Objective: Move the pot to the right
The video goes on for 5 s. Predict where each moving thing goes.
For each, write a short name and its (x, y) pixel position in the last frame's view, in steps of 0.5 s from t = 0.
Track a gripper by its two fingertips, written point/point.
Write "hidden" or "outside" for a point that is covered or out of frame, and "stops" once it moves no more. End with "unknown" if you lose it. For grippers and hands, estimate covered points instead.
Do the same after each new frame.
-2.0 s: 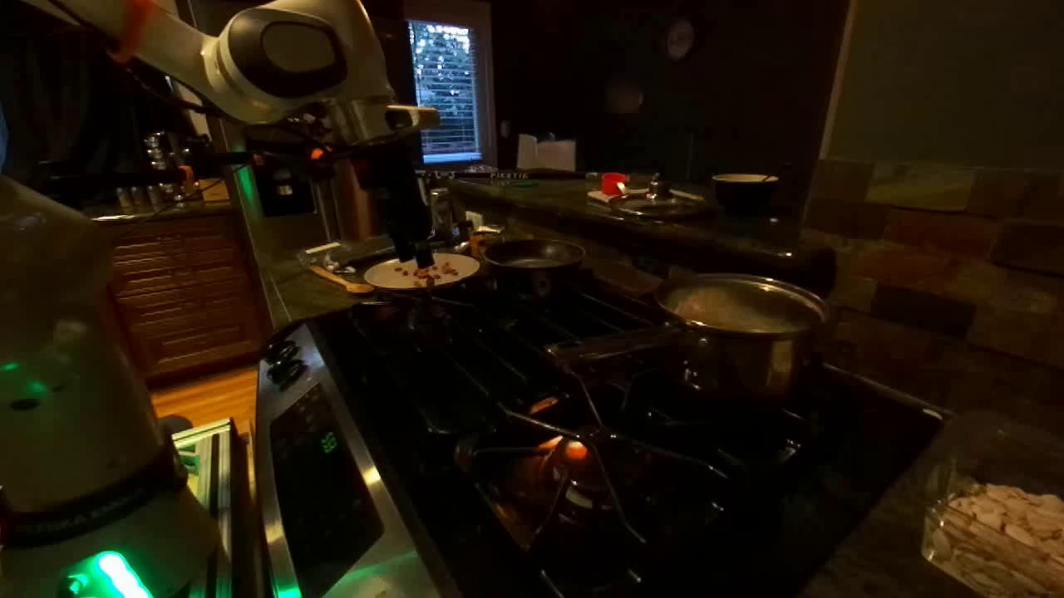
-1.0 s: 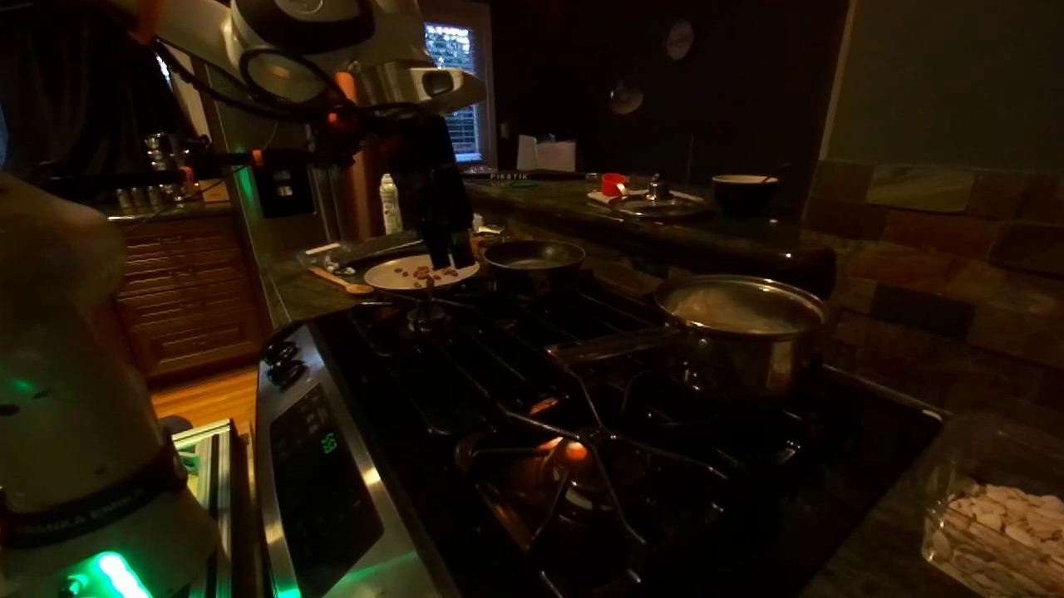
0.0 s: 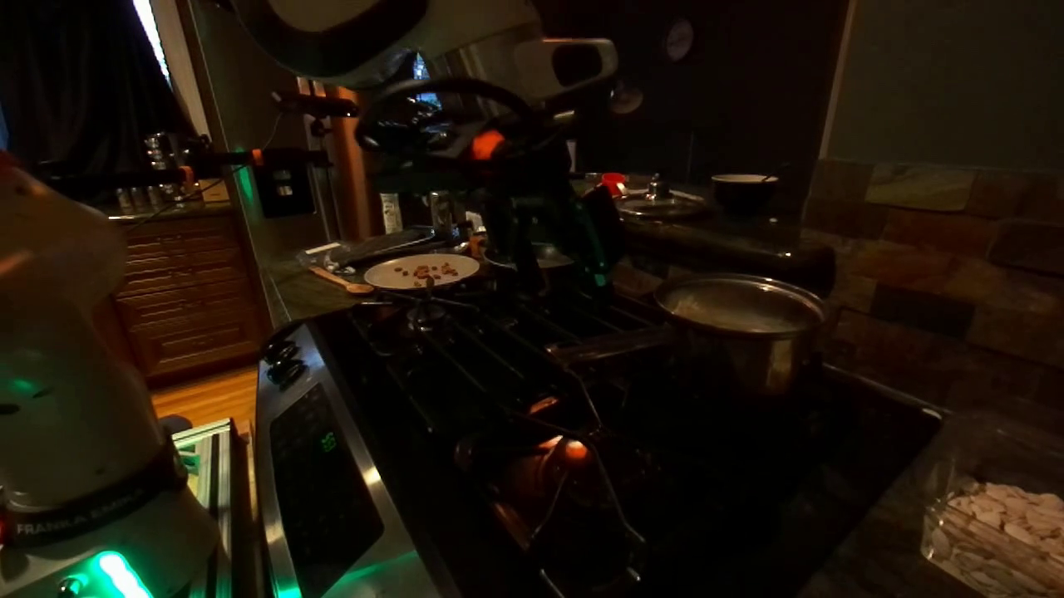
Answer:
steel saucepan with seeds: (733, 336) (733, 336) (733, 336) (733, 336) (733, 336) (729, 334) (722, 332) (715, 329) (707, 342) (696, 366) (712, 399)
gripper: (605, 305)/(539, 293) (614, 305)/(551, 289) (625, 302)/(561, 283) (656, 313)/(586, 294) (672, 333)/(601, 312) (668, 350)/(620, 334) (659, 347)/(635, 339) (660, 351)/(635, 341) (639, 356)/(614, 343) (608, 375)/(586, 358) (597, 407)/(578, 385)

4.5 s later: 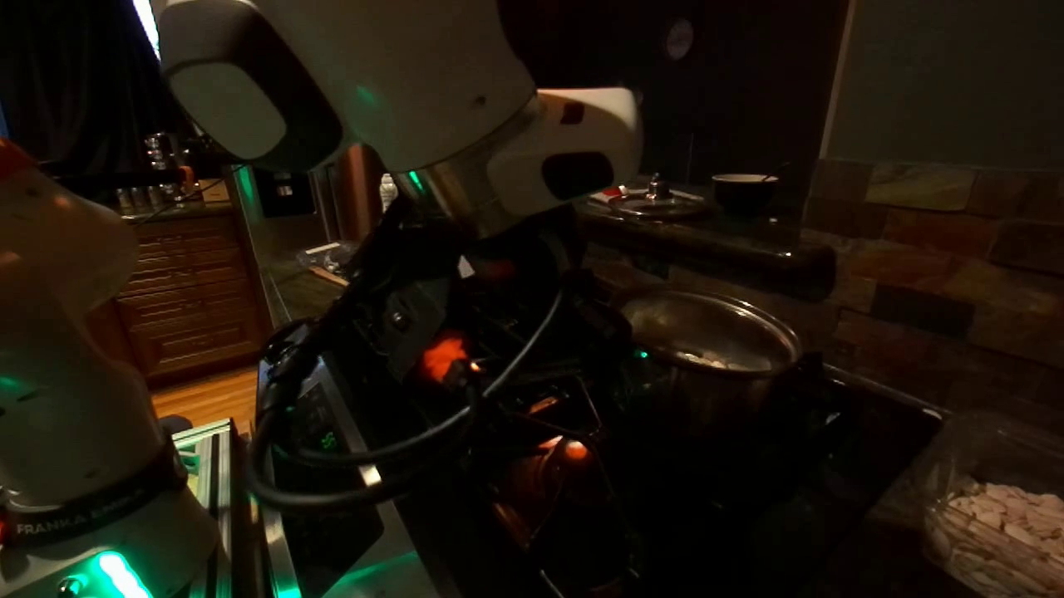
steel saucepan with seeds: (695, 367) (713, 402) (731, 436) (748, 472) (765, 514) (777, 558) (790, 592) (809, 596) (832, 596) (849, 596) (864, 596)
gripper: (606, 377)/(584, 360) (597, 408)/(578, 386) (603, 425)/(585, 399) (596, 461)/(579, 429) (584, 501)/(570, 461) (562, 573)/(554, 519) outside/(559, 573) outside outside outside outside

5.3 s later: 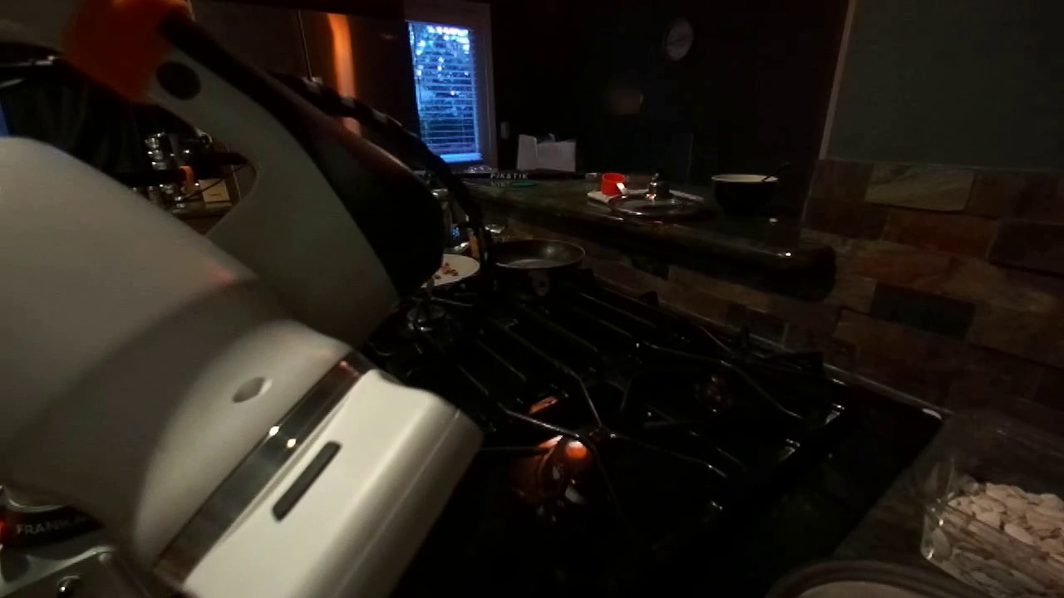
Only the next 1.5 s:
gripper: outside outside/(680, 530) (683, 466)/(613, 397) (544, 381)/(489, 339)

